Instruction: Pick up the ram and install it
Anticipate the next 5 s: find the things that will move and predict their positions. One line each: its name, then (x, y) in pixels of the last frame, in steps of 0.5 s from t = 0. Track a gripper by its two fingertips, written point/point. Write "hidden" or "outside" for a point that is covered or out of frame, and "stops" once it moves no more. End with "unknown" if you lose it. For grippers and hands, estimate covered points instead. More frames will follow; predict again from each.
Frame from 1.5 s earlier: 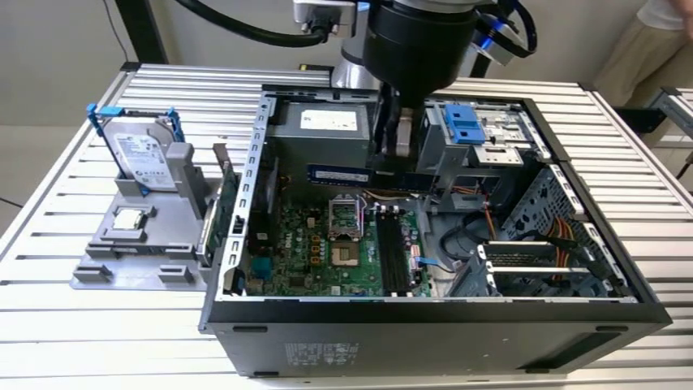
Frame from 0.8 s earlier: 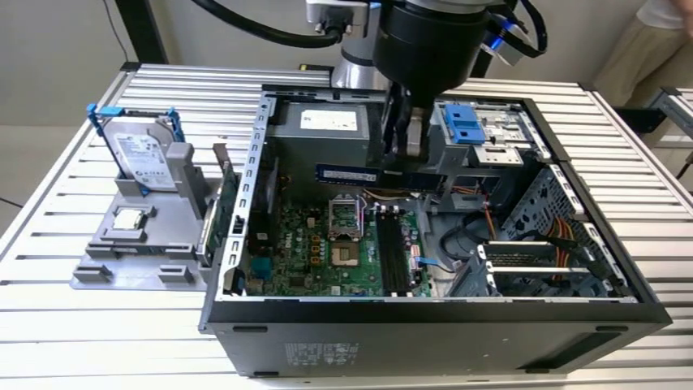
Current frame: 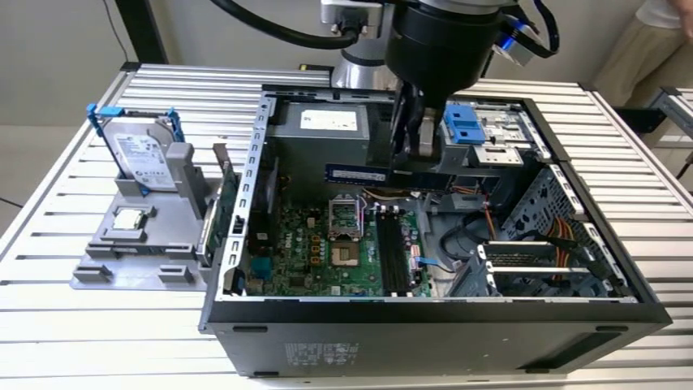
blue RAM stick: (390, 179) (396, 178) (403, 178) (410, 178) (417, 178) (425, 178) (432, 178) (437, 178) (442, 178) stops
gripper: (397, 181)/(397, 181) (403, 181)/(403, 181) (409, 181)/(409, 181) (416, 181)/(416, 181) (423, 181)/(423, 181) (431, 181)/(431, 181) (438, 181)/(438, 181) (444, 181)/(444, 181) (447, 181)/(447, 181) stops

